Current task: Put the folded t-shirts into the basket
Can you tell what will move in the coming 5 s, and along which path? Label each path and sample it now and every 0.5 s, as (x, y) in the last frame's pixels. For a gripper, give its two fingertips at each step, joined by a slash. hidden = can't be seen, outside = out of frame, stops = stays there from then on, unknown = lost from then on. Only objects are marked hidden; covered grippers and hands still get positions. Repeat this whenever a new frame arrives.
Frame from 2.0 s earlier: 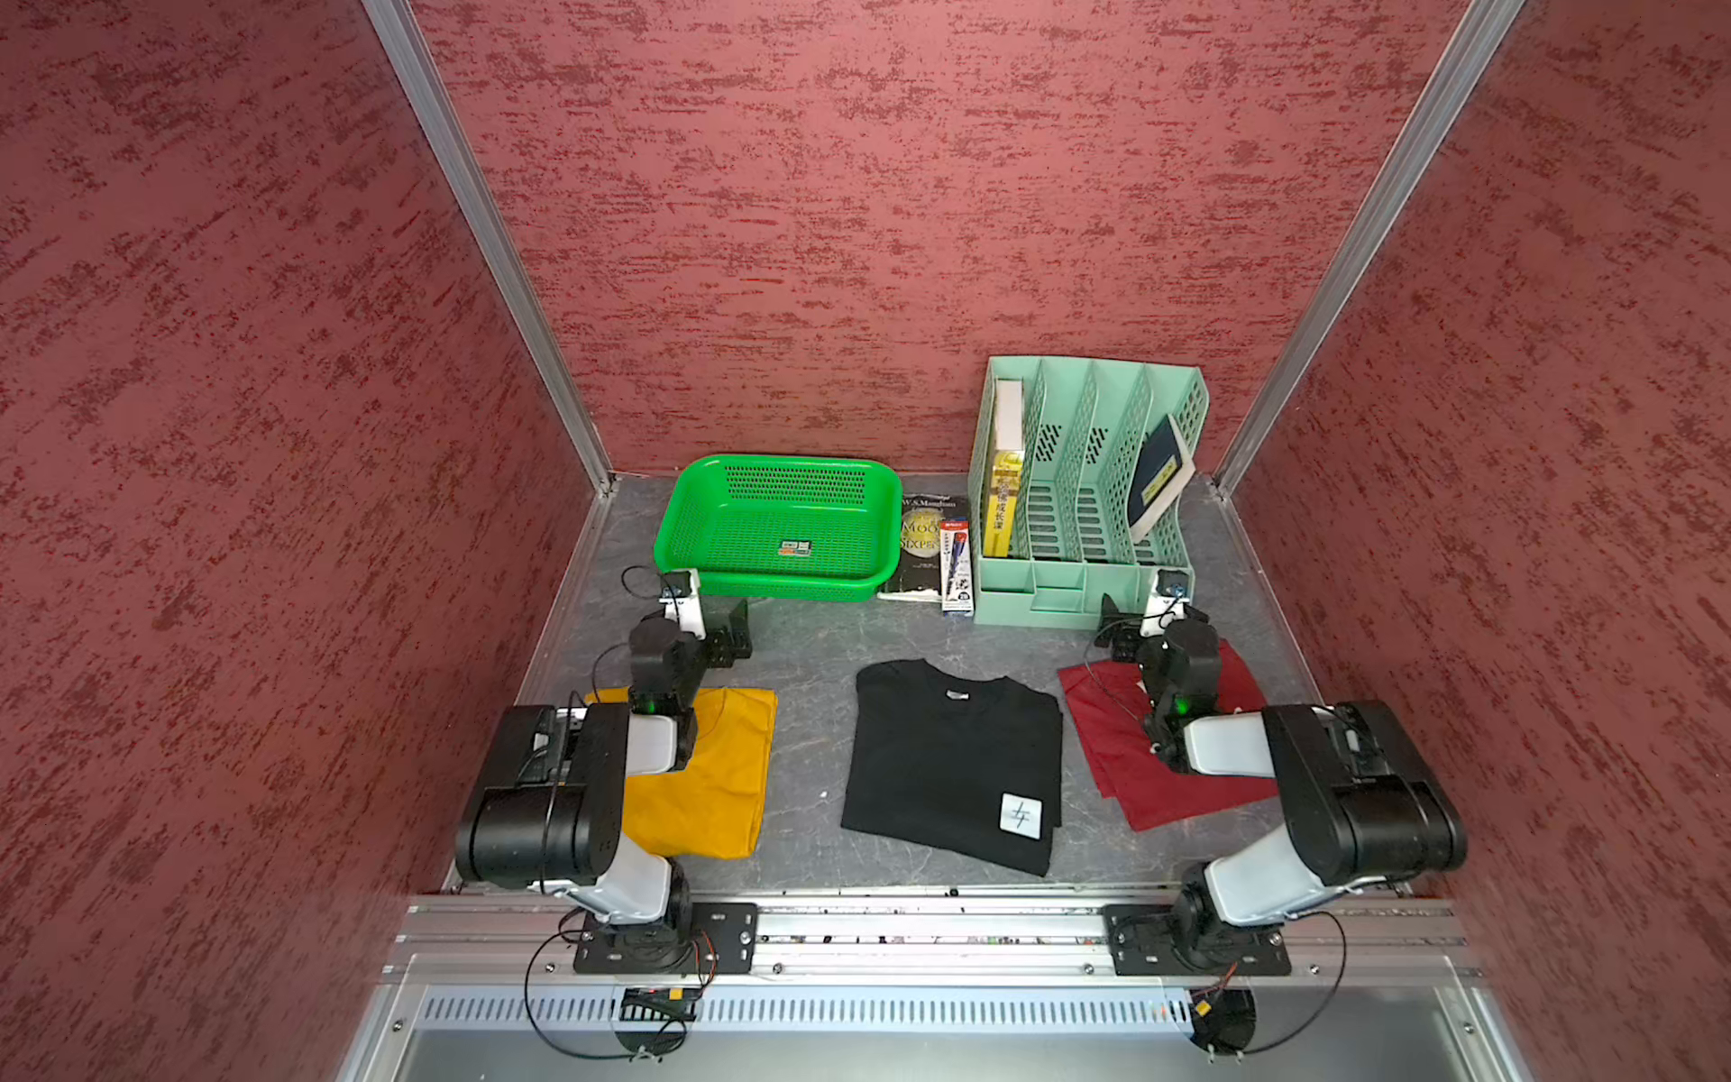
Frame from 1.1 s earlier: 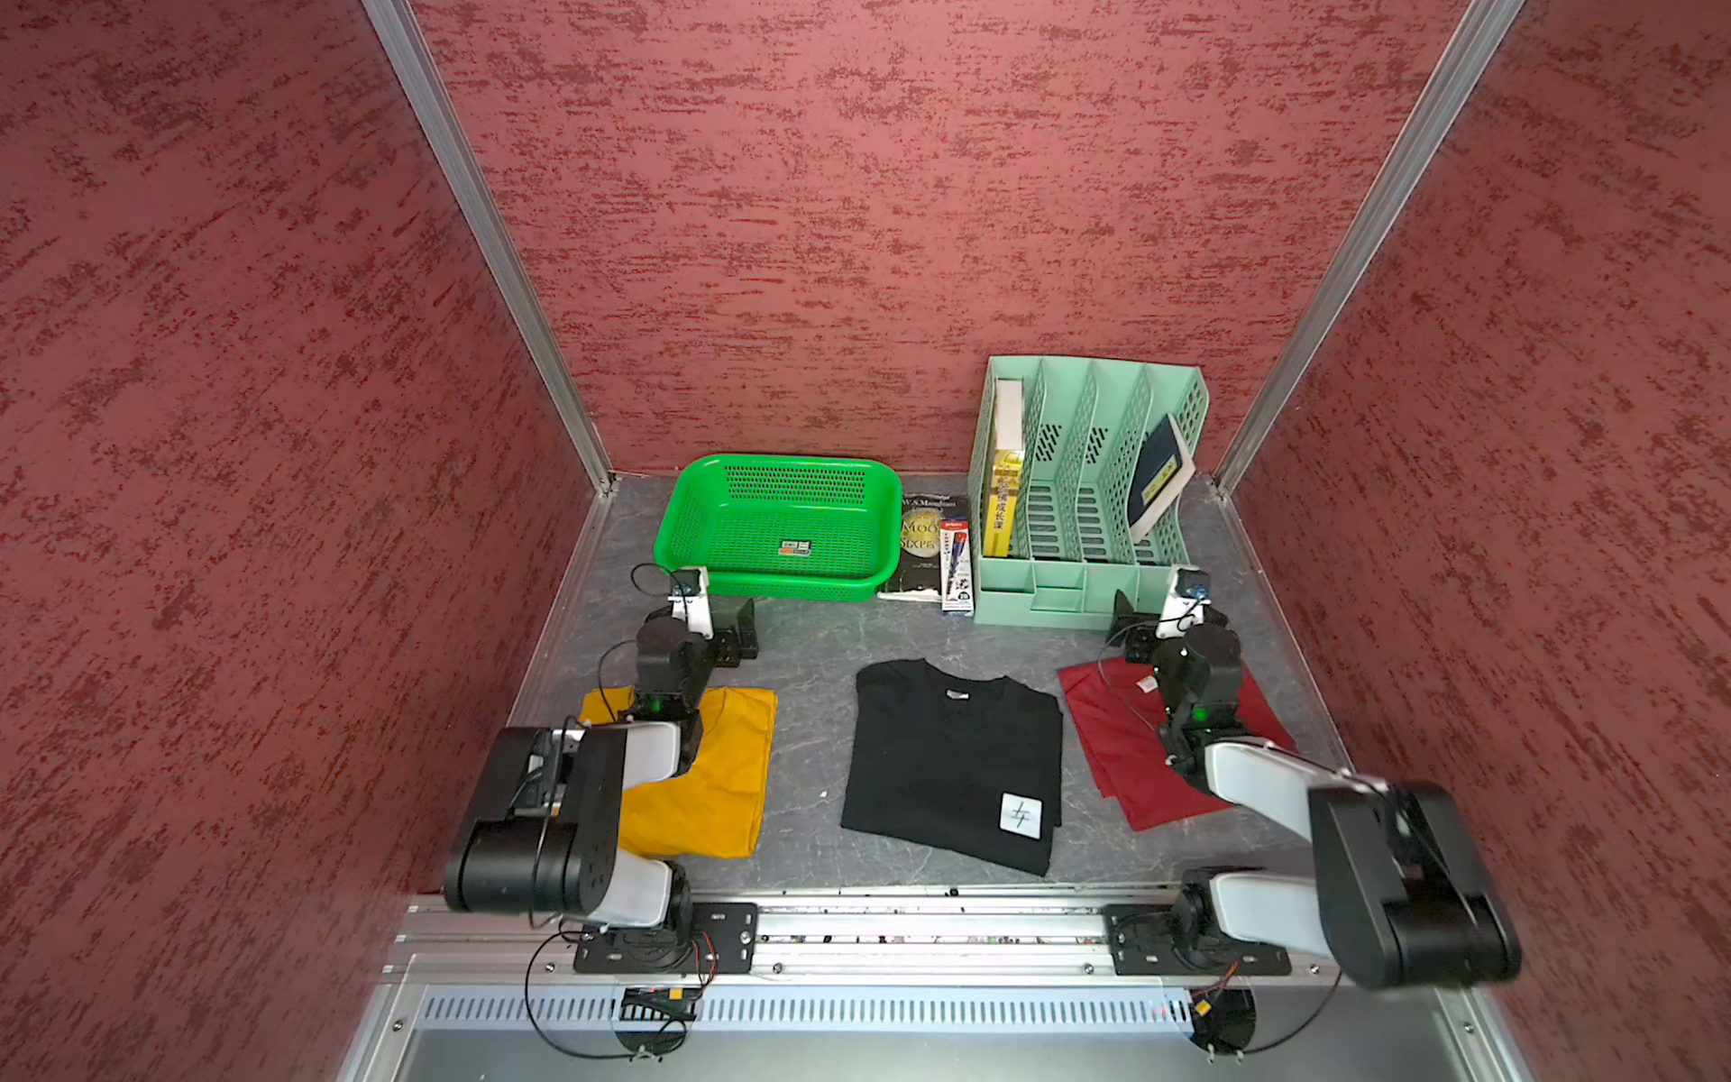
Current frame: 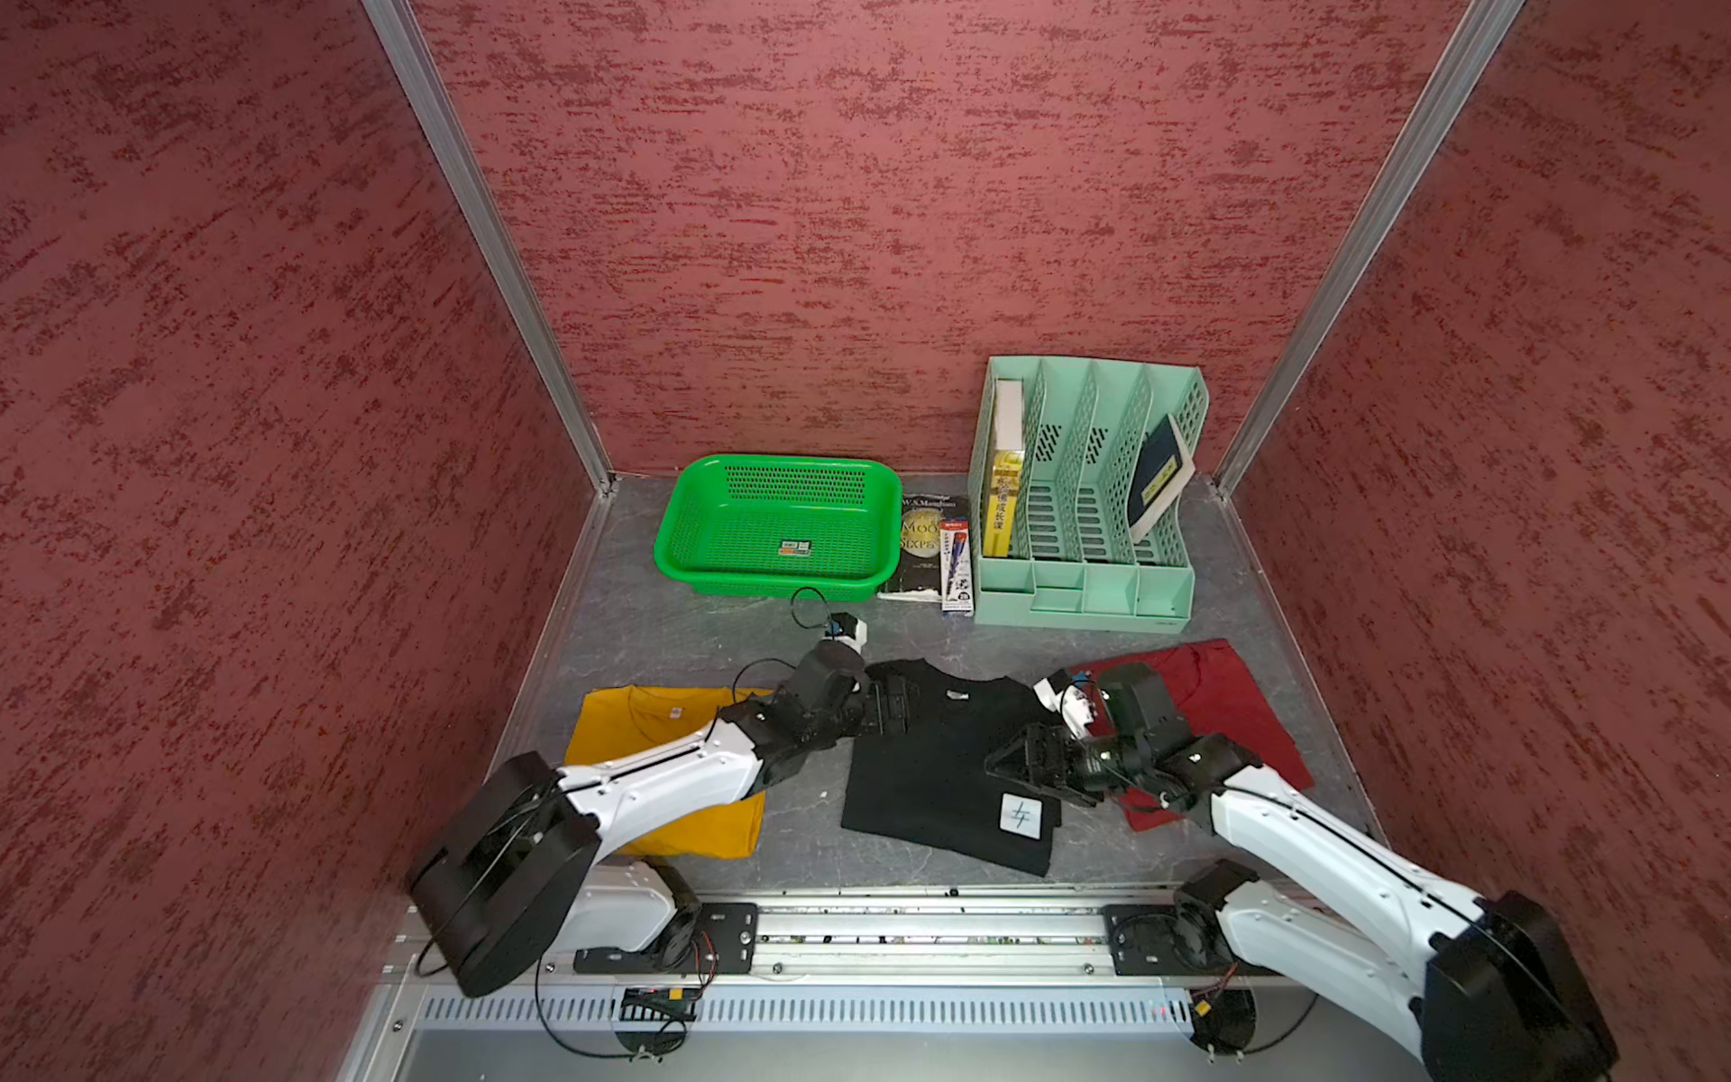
black t-shirt: (952, 763) (952, 763) (968, 777) (971, 785) (966, 794) (971, 814) (971, 814) (980, 808) (993, 797) (987, 797) (911, 777)
robot's left gripper: (856, 692)/(915, 692) (853, 709)/(899, 712) (888, 740)/(894, 740) (837, 762)/(890, 761) (811, 732)/(864, 717) (840, 748)/(873, 738) (838, 767)/(859, 759) (877, 757)/(891, 752) (902, 734)/(933, 731) (905, 734)/(907, 734) (837, 717)/(839, 716)
robot's right gripper: (983, 769)/(1021, 783) (1018, 742)/(1071, 762) (1011, 743)/(1065, 760) (968, 736)/(1014, 744) (905, 828)/(933, 834) (911, 801)/(947, 794) (882, 804)/(926, 790) (949, 754)/(1006, 746) (1014, 728)/(1073, 734) (1026, 762)/(1077, 774) (1000, 736)/(1052, 743)

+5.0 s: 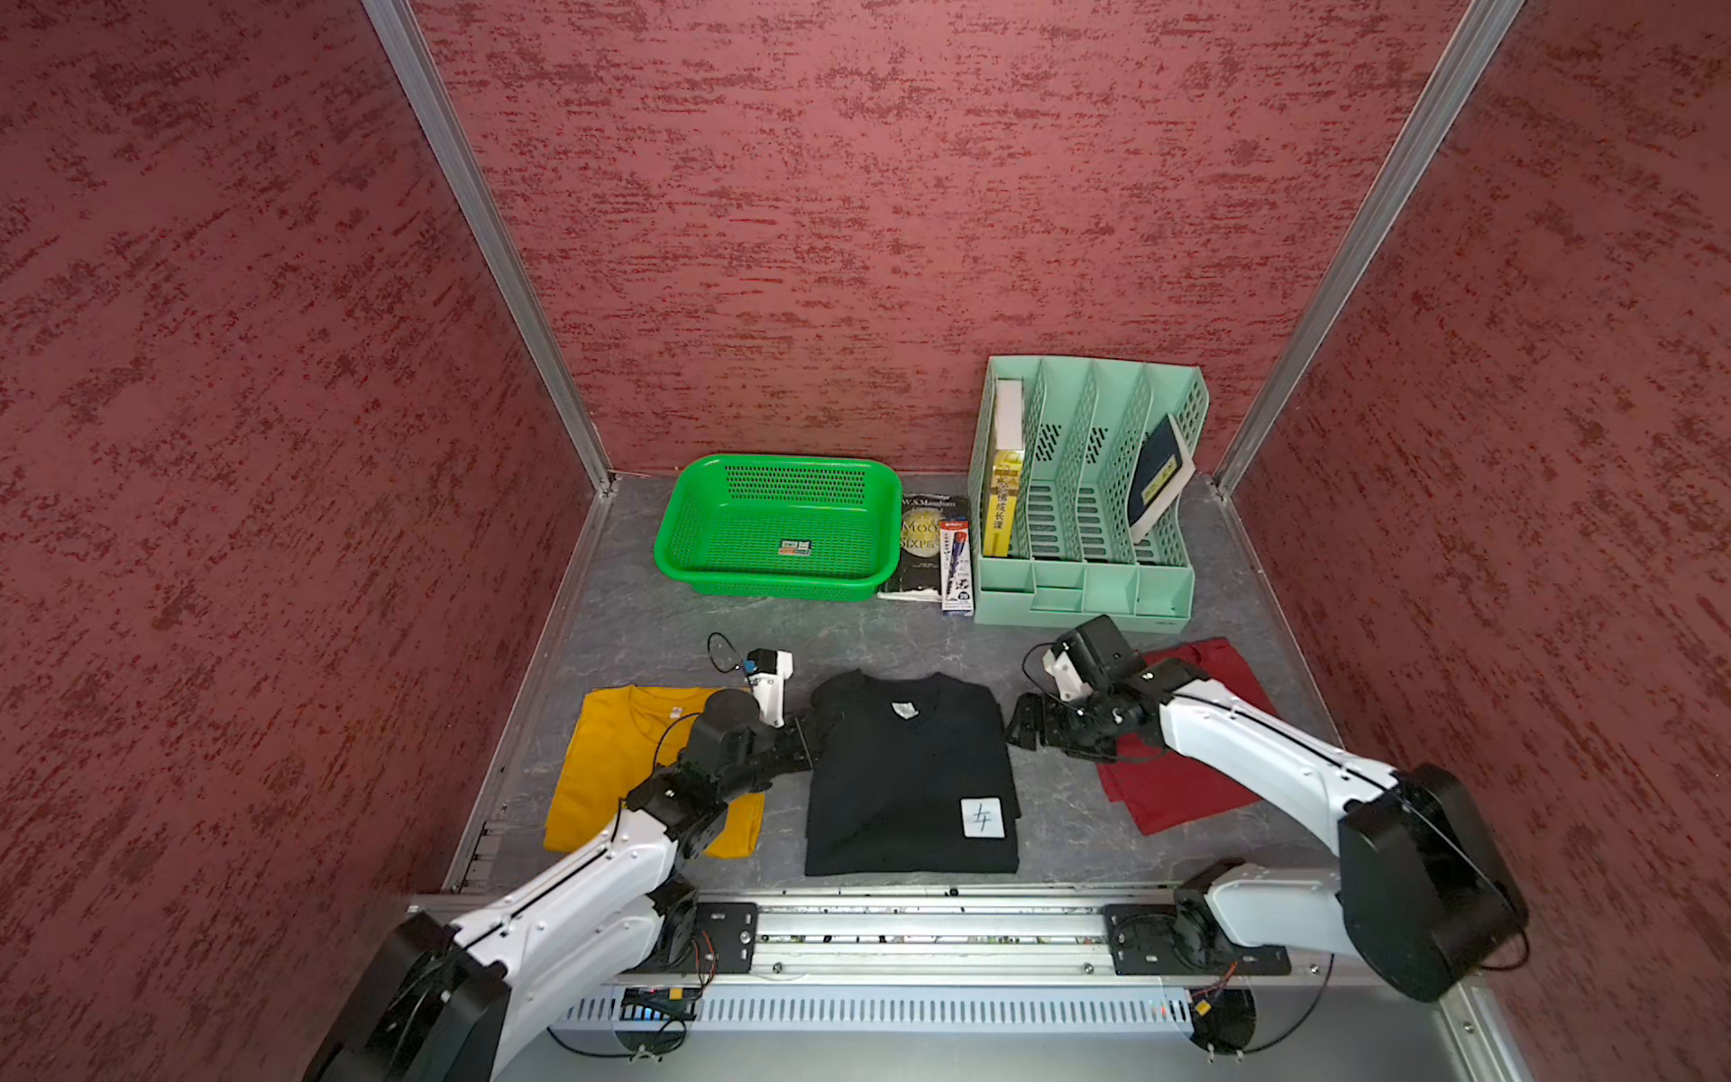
black t-shirt: (912, 776) (906, 784) (896, 771) (882, 694) (842, 624) (778, 574) (766, 520) (778, 524) stops
robot's left gripper: (839, 718)/(842, 717) (827, 733)/(830, 732) (818, 728)/(820, 726) (816, 678)/(818, 678) (760, 580)/(762, 580) (718, 532)/(721, 532) (708, 478)/(711, 477) (719, 496)/(722, 496) (734, 504)/(736, 504) (722, 504)/(743, 502) (677, 527)/(703, 522)
robot's right gripper: (1004, 740)/(1057, 748) (957, 708)/(992, 711) (958, 713)/(960, 713) (948, 655)/(949, 654) (907, 580)/(908, 578) (837, 538)/(839, 538) (821, 468)/(823, 468) (846, 498)/(848, 499) (854, 494)/(856, 495) (851, 485)/(869, 492) (837, 509)/(859, 510)

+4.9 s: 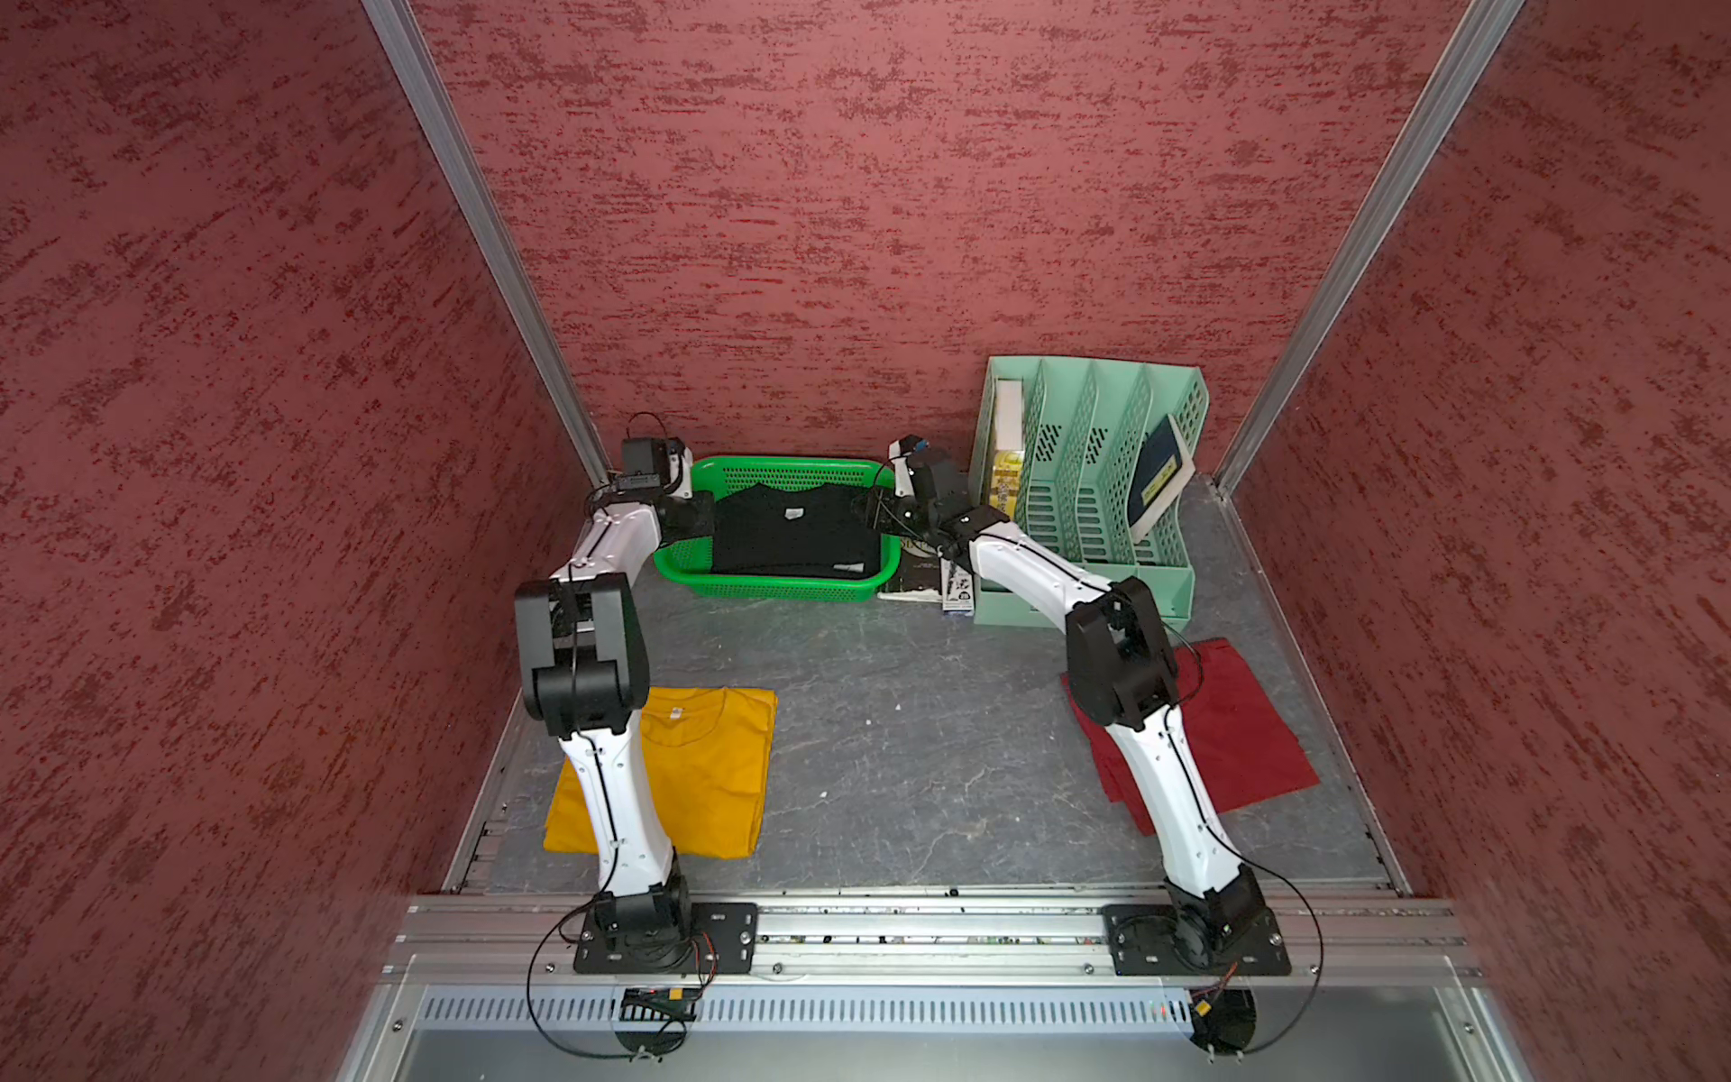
black t-shirt: (792, 533) (771, 535) (752, 546) (752, 560) stops
yellow t-shirt: (665, 771) (665, 771) (665, 771) (665, 771) (665, 771) (665, 771) (665, 771) (665, 771) (748, 774) (874, 772) (939, 768)
green plastic basket: (779, 525) (763, 532) (747, 544) (741, 560) stops
robot's left gripper: (690, 519)/(715, 515) (663, 564)/(689, 554) (692, 602)/(712, 590) (749, 607)/(772, 600) (711, 596)/(772, 575) (669, 605)/(736, 578) (664, 616)/(730, 586) (639, 625)/(698, 583) (650, 630)/(709, 589) (759, 675)/(821, 654) (795, 728)/(855, 724)
robot's right gripper: (851, 503)/(872, 507) (746, 580)/(767, 567) (769, 632)/(790, 617) (806, 631)/(829, 618) (759, 785)/(788, 769) (754, 828)/(791, 811) (831, 822)/(868, 801) (715, 787)/(764, 761) (780, 781)/(826, 760) (1004, 763)/(1055, 753) (982, 710)/(1035, 702)

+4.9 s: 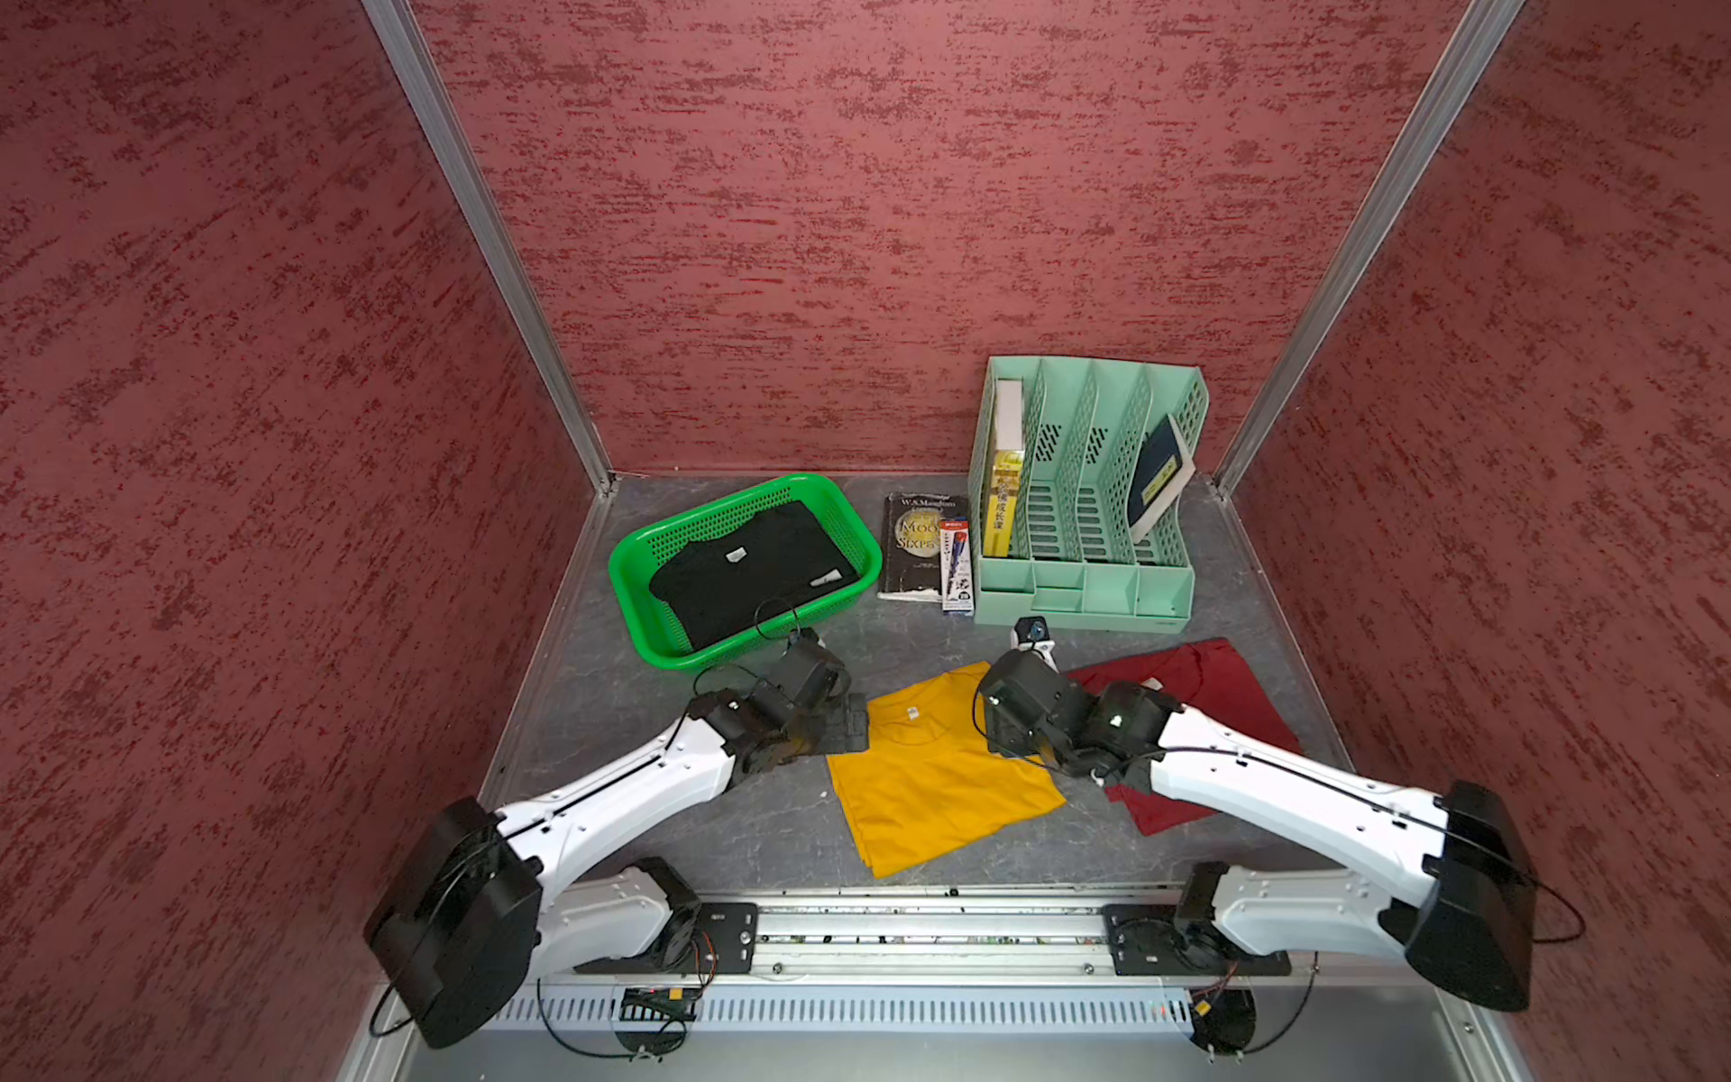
yellow t-shirt: (939, 768) (939, 768) (976, 793) (982, 801) (995, 822) (998, 830) (979, 814) (905, 724) (820, 636) (781, 609) (769, 596)
robot's left gripper: (799, 724)/(864, 721) (817, 729)/(847, 723) (882, 738)/(884, 738) (918, 764)/(920, 766) (945, 812)/(946, 815) (939, 811)/(940, 814) (922, 781)/(923, 784) (843, 694)/(845, 696) (753, 623)/(756, 624) (673, 563)/(675, 563) (684, 561)/(687, 560)
robot's right gripper: (989, 714)/(1043, 706) (982, 701)/(1030, 699) (959, 680)/(1001, 683) (985, 674)/(1032, 684) (955, 683)/(1002, 704) (952, 709)/(996, 723) (965, 696)/(969, 697) (938, 616)/(940, 618) (866, 544)/(868, 547) (799, 494)/(801, 497) (795, 510)/(797, 514)

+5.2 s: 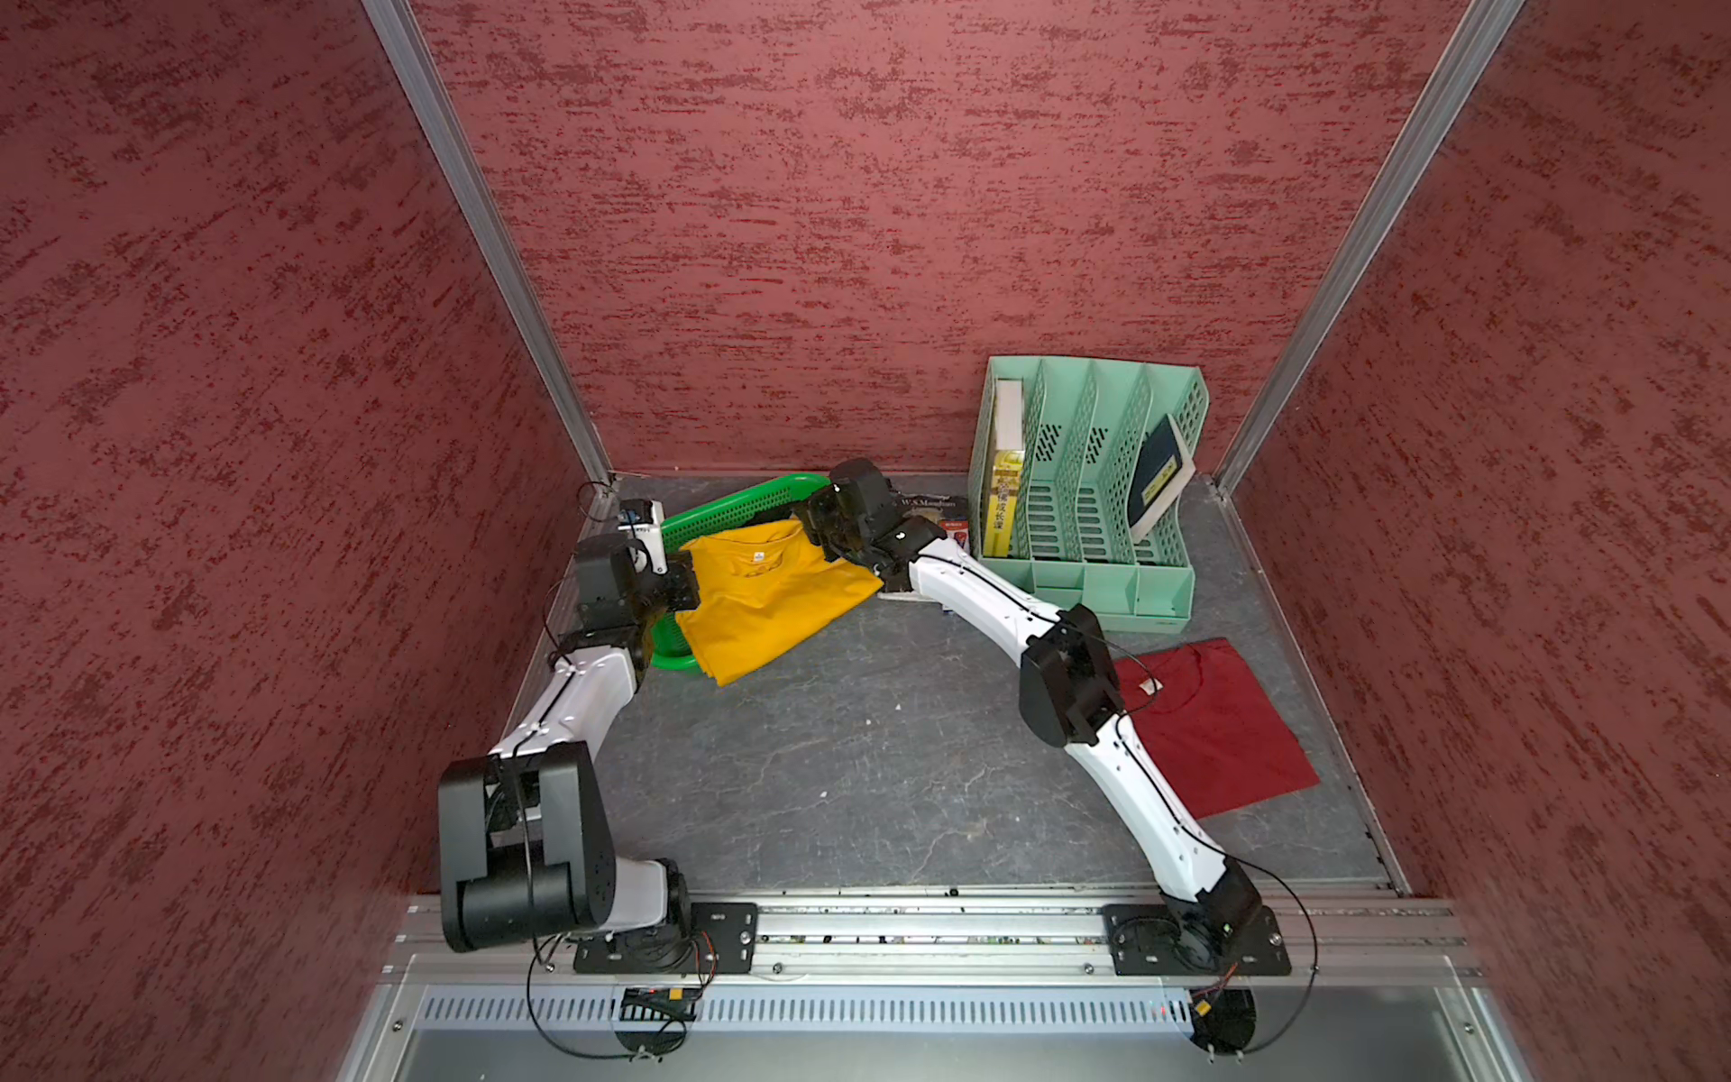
robot's left gripper: (684, 556)/(686, 555) (685, 561)/(688, 561) (680, 546)/(682, 546) (653, 549)/(688, 547) (694, 553)/(722, 552) (714, 609)/(730, 608) (682, 614)/(694, 615) (666, 603)/(680, 605) (819, 541)/(830, 547) (857, 608)/(864, 613) (830, 617)/(838, 621)
robot's right gripper: (803, 503)/(804, 507) (808, 496)/(810, 503) (809, 489)/(813, 503) (816, 490)/(824, 508) (827, 488)/(847, 490) (846, 546)/(864, 540) (839, 559)/(850, 553) (837, 578)/(843, 574) (847, 594)/(856, 588) (928, 583)/(940, 579) (950, 581)/(963, 576)

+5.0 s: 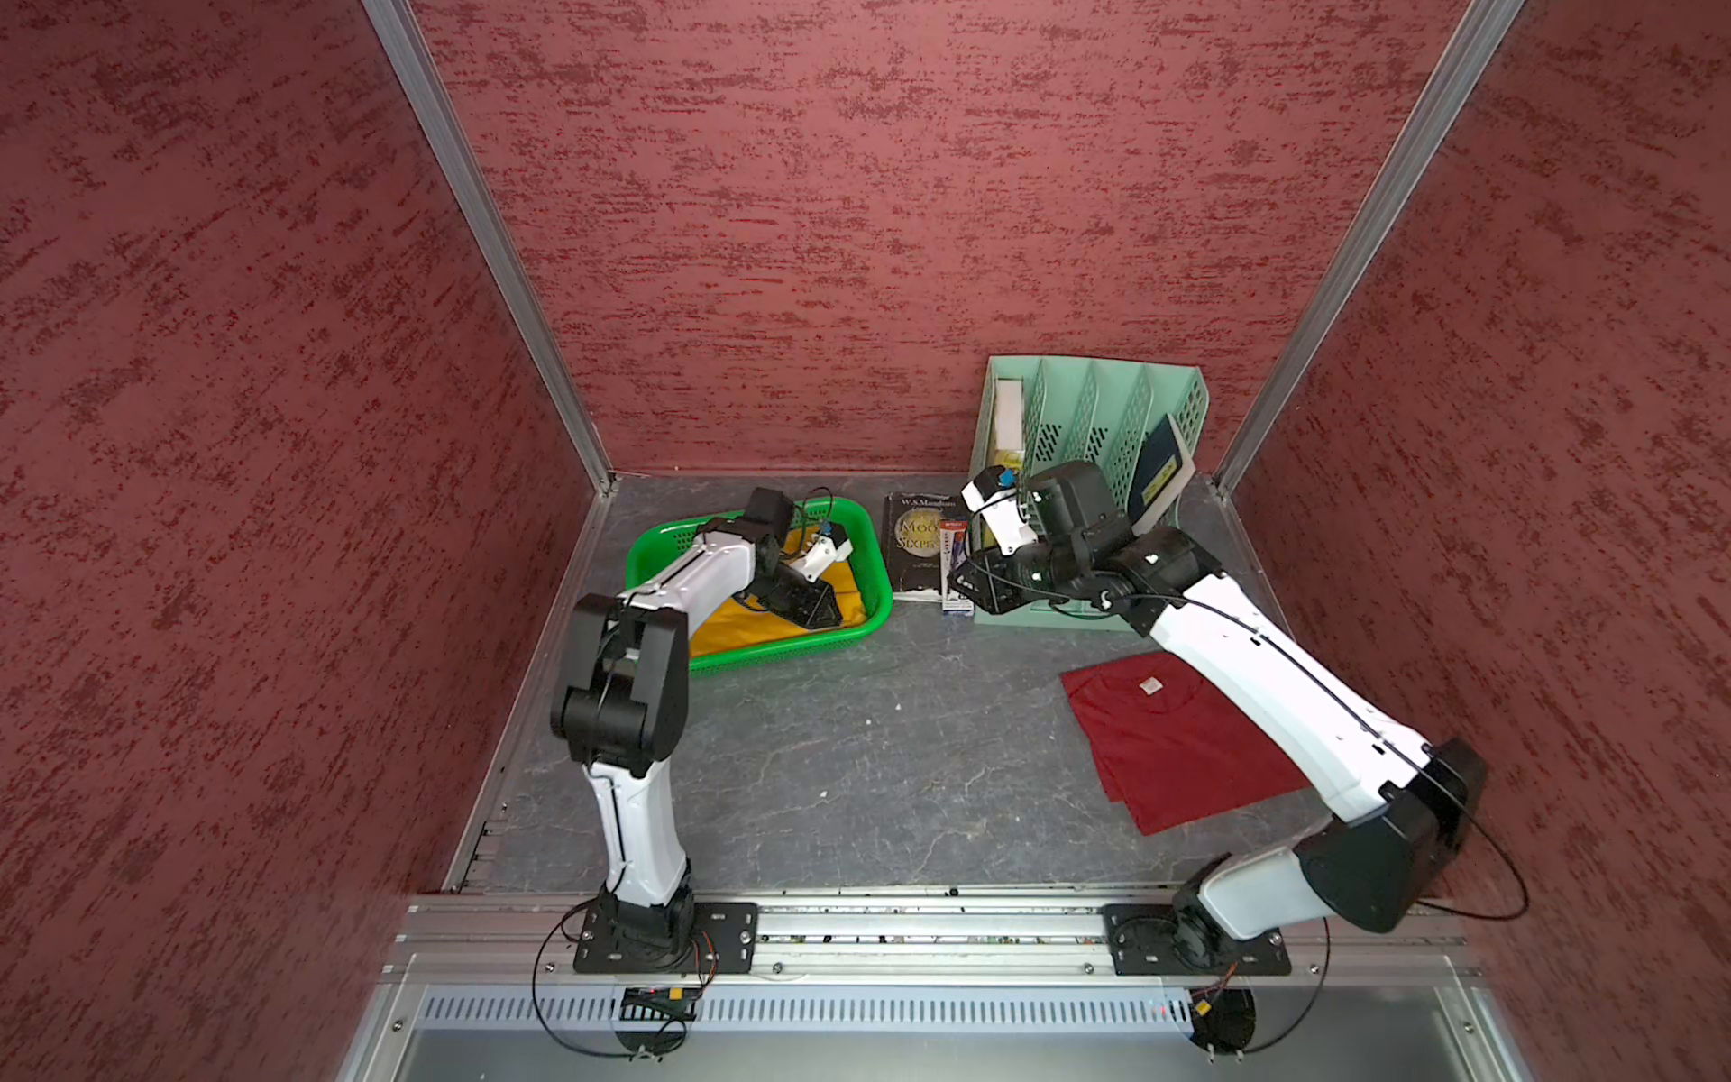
red t-shirt: (1185, 733) (1185, 733) (1185, 733) (1185, 733) (1185, 733) (1185, 733) (1185, 733) (1185, 733) (1091, 769) (1050, 789) (1046, 793)
robot's left gripper: (830, 617)/(839, 621) (787, 637)/(793, 638) (756, 631)/(768, 634) (711, 650)/(720, 651) (719, 628)/(732, 629) (841, 584)/(851, 589) (851, 619)/(863, 624) (871, 594)/(928, 623) (851, 643)/(905, 650) (882, 786)/(928, 811) (934, 787)/(969, 811)
robot's right gripper: (950, 581)/(963, 576) (957, 588)/(971, 582) (957, 590)/(972, 583) (956, 592)/(972, 586) (952, 605)/(968, 599) (984, 586)/(1007, 582) (1081, 644)/(1104, 651) (1086, 715)/(1107, 724) (1009, 784)/(1027, 787) (967, 768)/(1012, 769) (1043, 704)/(1116, 723)

